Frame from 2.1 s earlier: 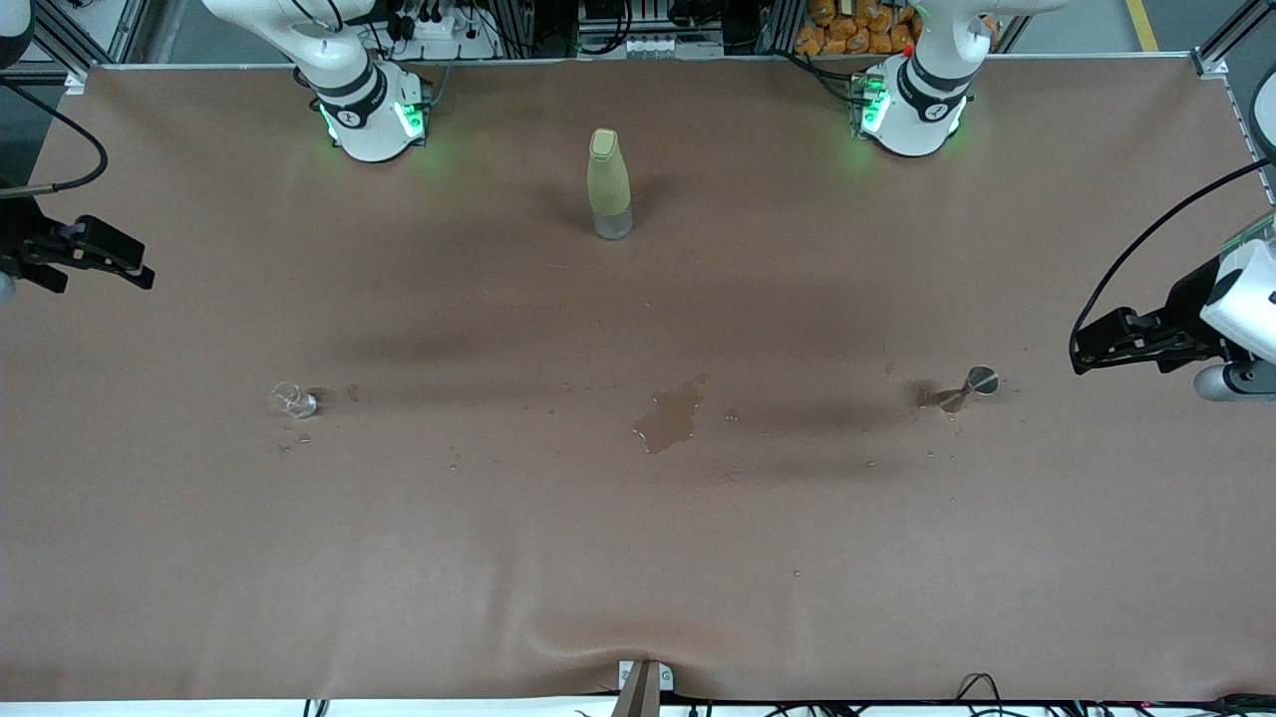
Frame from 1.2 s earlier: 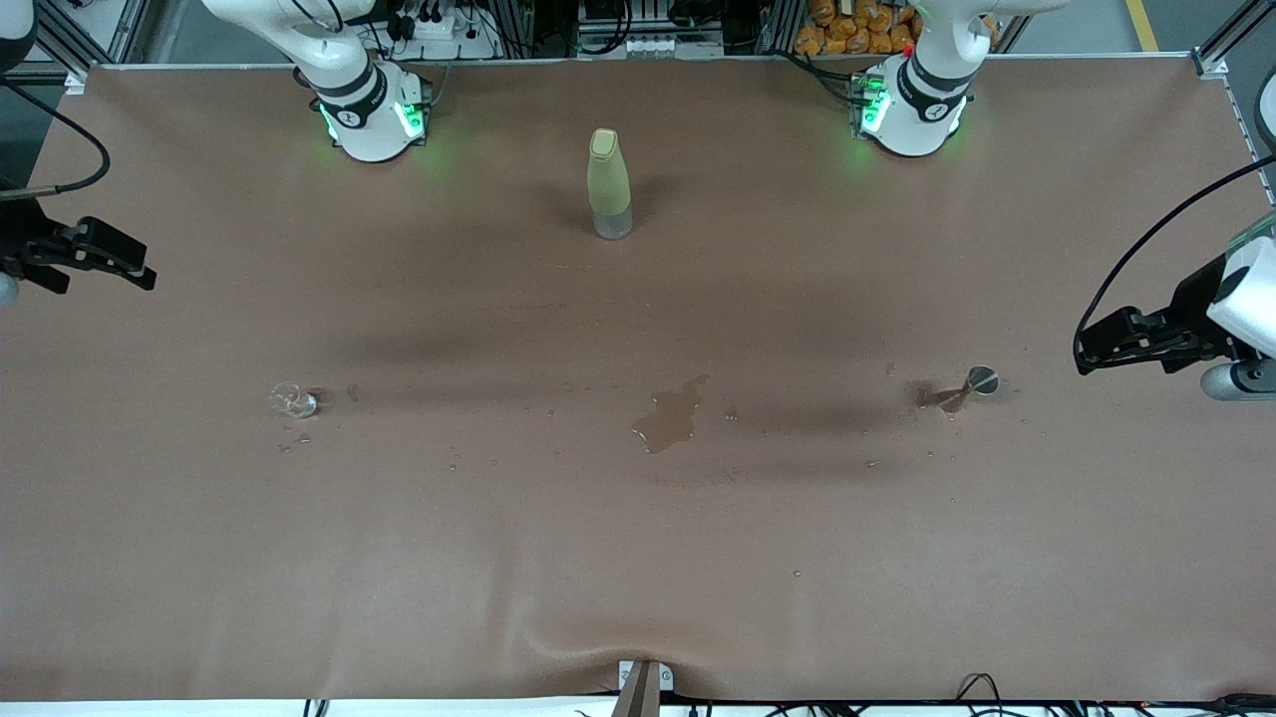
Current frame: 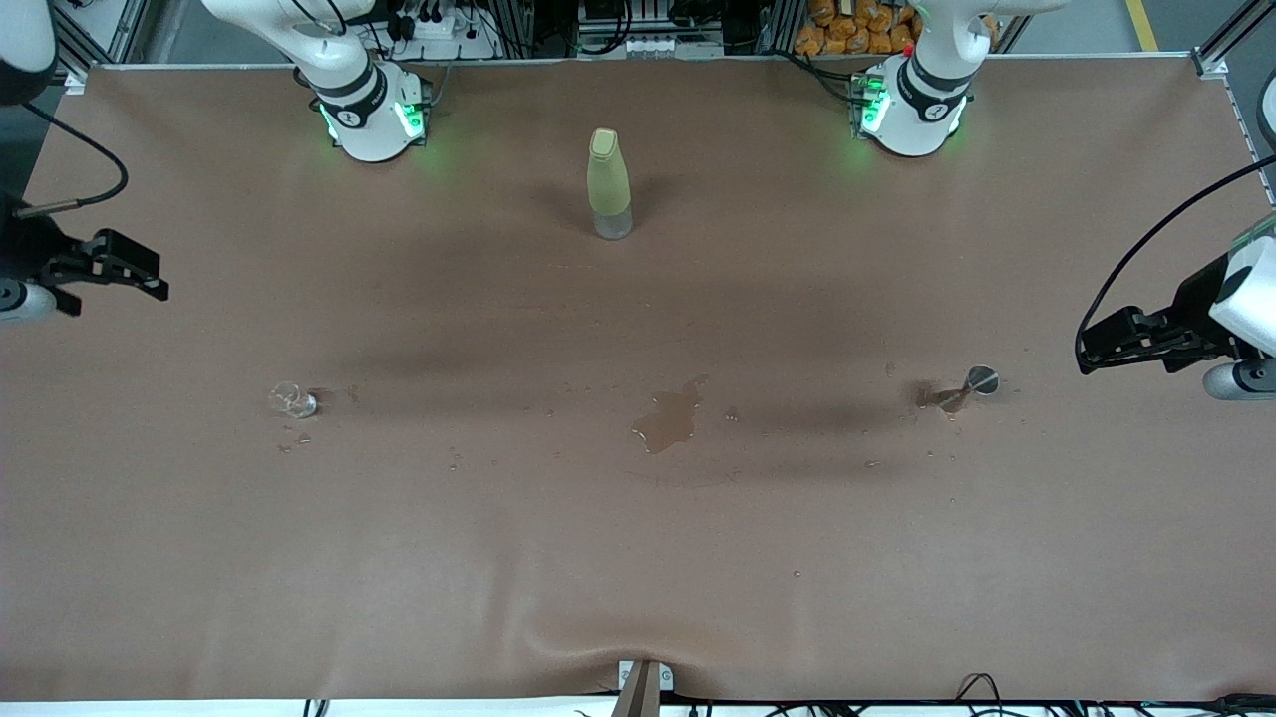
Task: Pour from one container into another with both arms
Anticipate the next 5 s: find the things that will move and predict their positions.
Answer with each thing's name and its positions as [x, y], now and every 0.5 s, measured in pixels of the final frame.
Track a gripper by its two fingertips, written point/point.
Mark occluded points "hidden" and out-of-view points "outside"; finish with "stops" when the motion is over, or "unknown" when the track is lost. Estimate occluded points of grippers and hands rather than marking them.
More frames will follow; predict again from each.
small clear glass cup: [295, 400] [295, 400] [295, 400] [295, 400] [295, 400] [295, 400] [295, 400] [295, 400] [295, 400] [298, 403] [323, 421]
robot's left gripper: [1082, 370]/[1160, 368] [1081, 369]/[1159, 367] [1084, 366]/[1164, 370] [1117, 355]/[1192, 387] [1105, 367]/[1157, 420] [1089, 370]/[1113, 435] [1045, 376]/[1051, 436] [1025, 367]/[1023, 422] [994, 365]/[992, 417] [977, 367]/[974, 418] [966, 369]/[963, 413]
robot's right gripper: [83, 308]/[164, 294] [76, 353]/[138, 313] [142, 385]/[176, 325] [191, 420]/[210, 361] [216, 440]/[237, 385] [240, 435]/[256, 383] [273, 435]/[287, 384] [286, 432]/[299, 382] [295, 427]/[304, 388] [300, 420]/[306, 393] [311, 432]/[315, 403]

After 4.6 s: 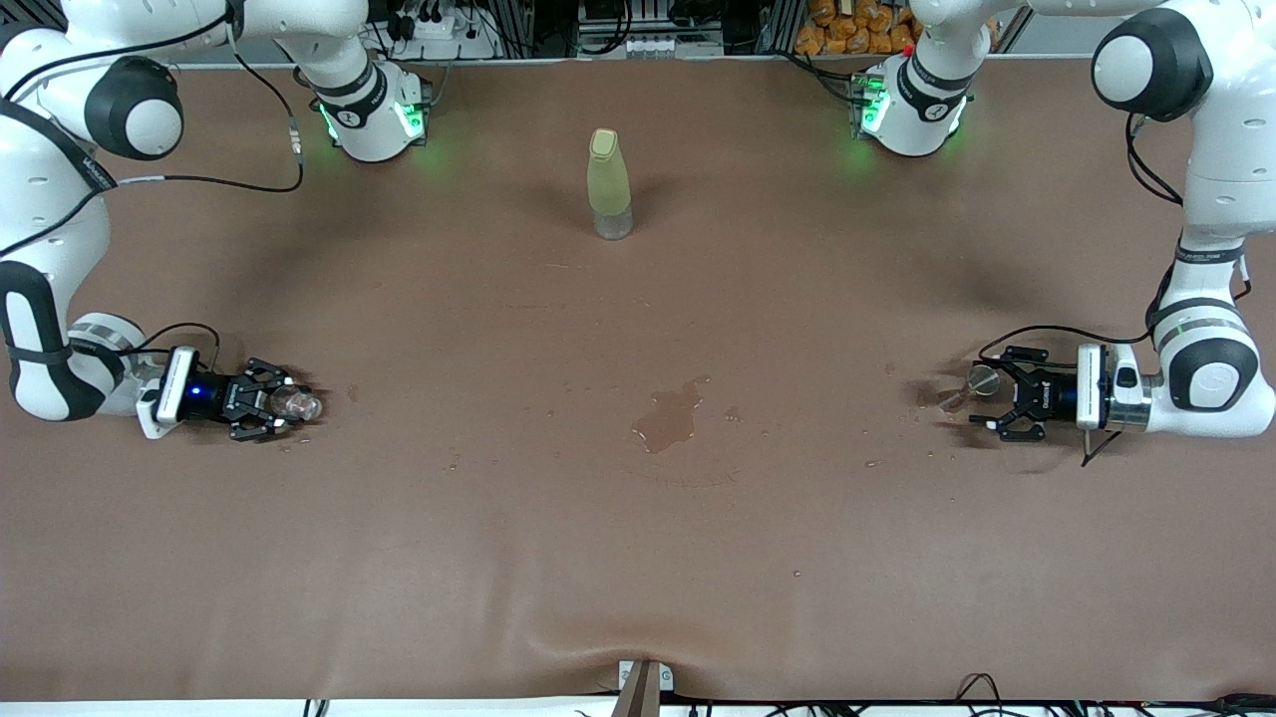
small clear glass cup: [299, 404] [333, 428] [367, 452] [399, 469] [462, 454] [566, 408] [588, 391] [610, 374] [602, 367] stops
metal jigger: [973, 386] [972, 388] [971, 389] [956, 396] [910, 415] [845, 436] [759, 437] [673, 438] [644, 431] [620, 422] [620, 422]
robot's left gripper: [972, 367]/[969, 417] [963, 373]/[961, 409] [959, 384]/[958, 398] [952, 391]/[951, 403] [899, 420]/[897, 432] [838, 452]/[838, 465] [748, 458]/[749, 471] [665, 447]/[666, 460] [619, 430]/[621, 442] stops
robot's right gripper: [301, 418]/[307, 392] [321, 439]/[324, 409] [372, 467]/[376, 435] [401, 493]/[408, 458] [465, 490]/[474, 454] [607, 414]/[618, 380] [631, 403]/[643, 370] [628, 395]/[638, 361] [604, 386]/[611, 351] stops

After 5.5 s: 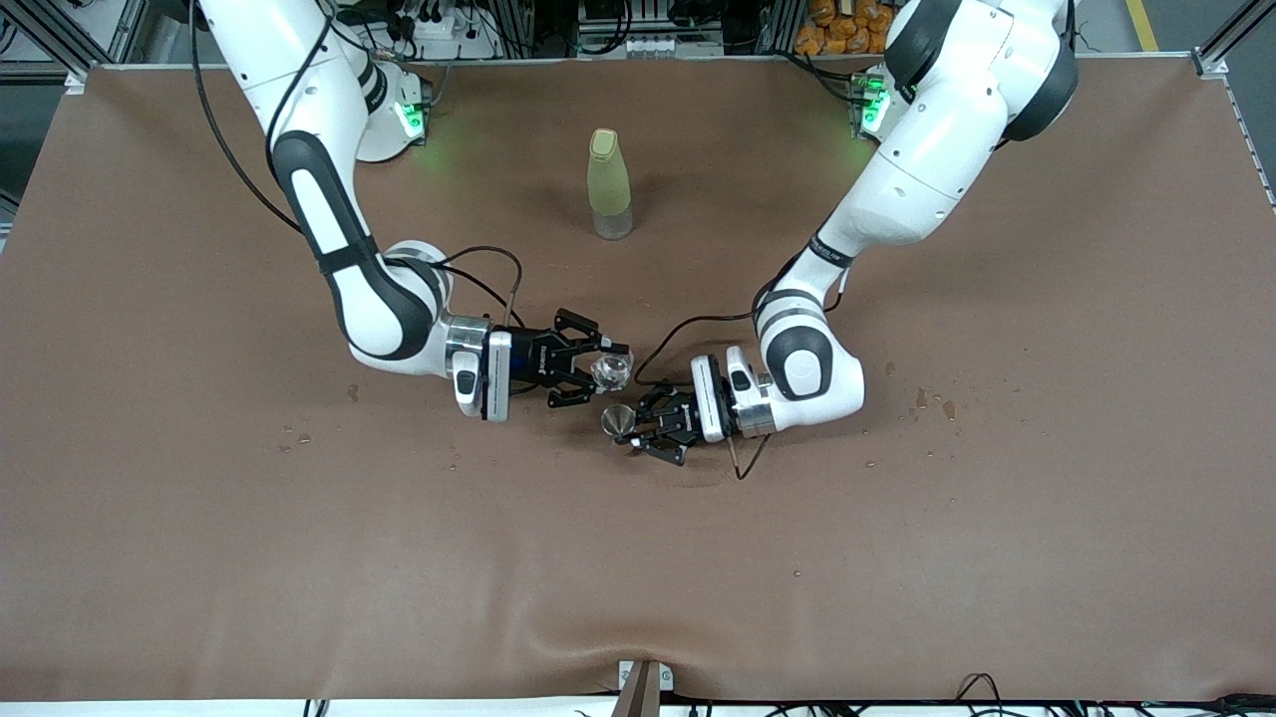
small clear glass cup: [612, 370] [615, 380] [619, 389] [621, 392] [622, 392] [624, 388] [620, 391] [617, 394] [532, 405] [399, 421] [303, 423]
metal jigger: [620, 422] [620, 422] [620, 422] [620, 422] [620, 422] [620, 422] [619, 422] [618, 422] [644, 432] [684, 447] [778, 450]
robot's left gripper: [613, 429]/[614, 441] [613, 428]/[614, 441] [612, 428]/[614, 440] [612, 428]/[614, 440] [612, 428]/[613, 440] [612, 428]/[613, 440] [611, 427]/[612, 439] [611, 427]/[612, 439] [612, 429]/[614, 441] [658, 454]/[661, 466] [769, 455]/[770, 468]
robot's right gripper: [628, 382]/[632, 351] [632, 386]/[636, 359] [632, 397]/[636, 372] [636, 398]/[639, 377] [637, 395]/[639, 380] [638, 393]/[639, 384] [639, 391]/[638, 390] [633, 395]/[631, 400] [600, 408]/[598, 404] [421, 436]/[419, 410] [317, 440]/[321, 408]

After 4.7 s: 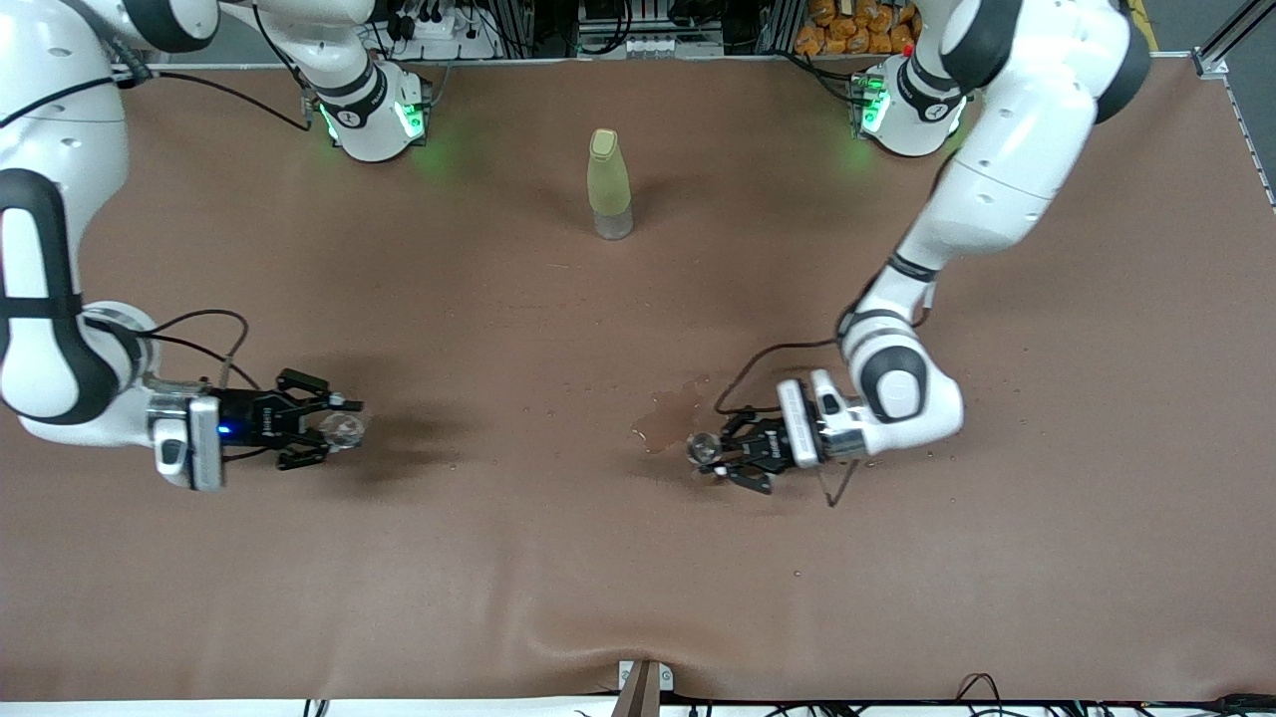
small clear glass cup: [341, 428] [297, 416] [289, 404] stops
metal jigger: [702, 454] [825, 440] [920, 417] [979, 400] stops
robot's left gripper: [696, 457]/[699, 470] [815, 444]/[816, 457] [920, 417]/[922, 429] [970, 401]/[973, 413] [958, 396]/[960, 408] [954, 389]/[958, 413] [973, 386]/[980, 424] [1030, 391]/[1037, 436] [1048, 394]/[1055, 451] [1044, 377]/[1056, 451] [1107, 393]/[1160, 450]
robot's right gripper: [362, 440]/[363, 410] [300, 431]/[306, 400] [303, 419]/[311, 392] [287, 412]/[294, 386] [294, 412]/[302, 381] [276, 420]/[288, 374] [193, 440]/[201, 384] [195, 448]/[199, 383] [197, 419]/[215, 355] [185, 401]/[235, 350] [118, 350]/[195, 317]

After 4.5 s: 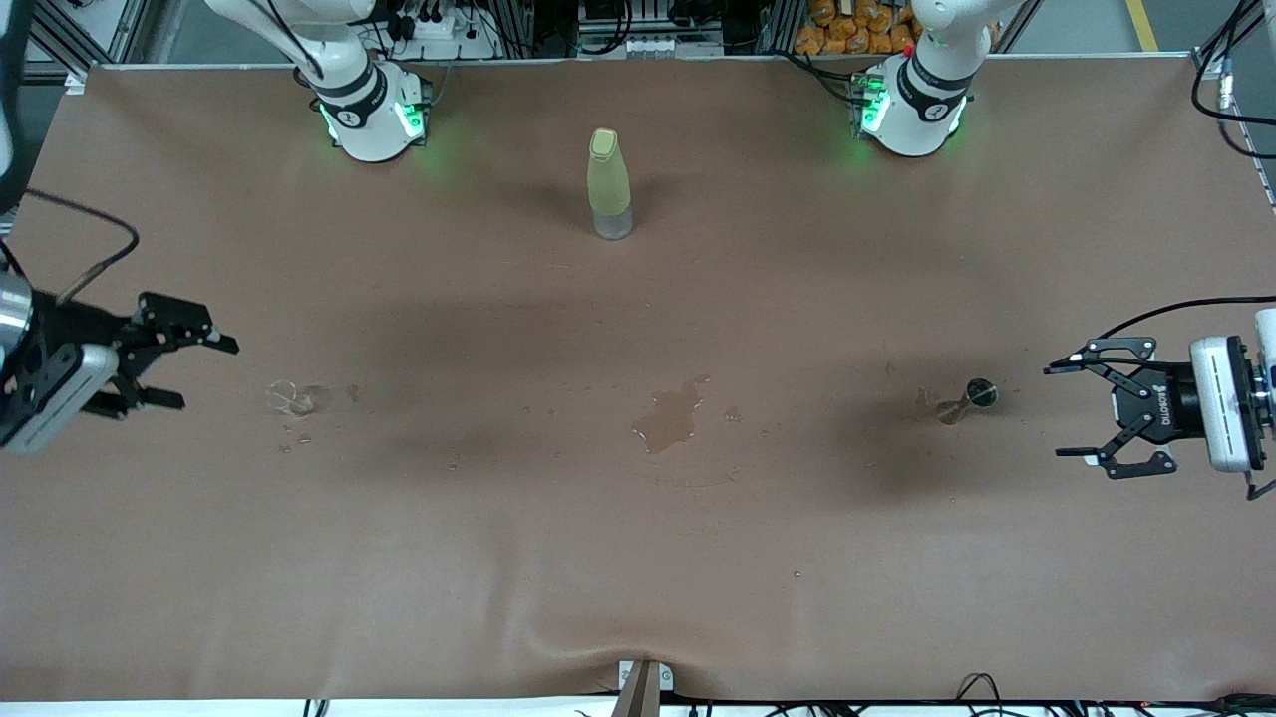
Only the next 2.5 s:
robot's left gripper: [1043, 376]/[1055, 451] [1107, 392]/[1160, 450] [1075, 426]/[1148, 437] [1108, 432]/[1182, 423] [1122, 407]/[1198, 394] [1110, 396]/[1187, 384]
robot's right gripper: [185, 402]/[235, 351] [119, 350]/[195, 317] [83, 315]/[166, 305] [52, 264]/[135, 261] [65, 260]/[143, 256] [54, 259]/[132, 254]

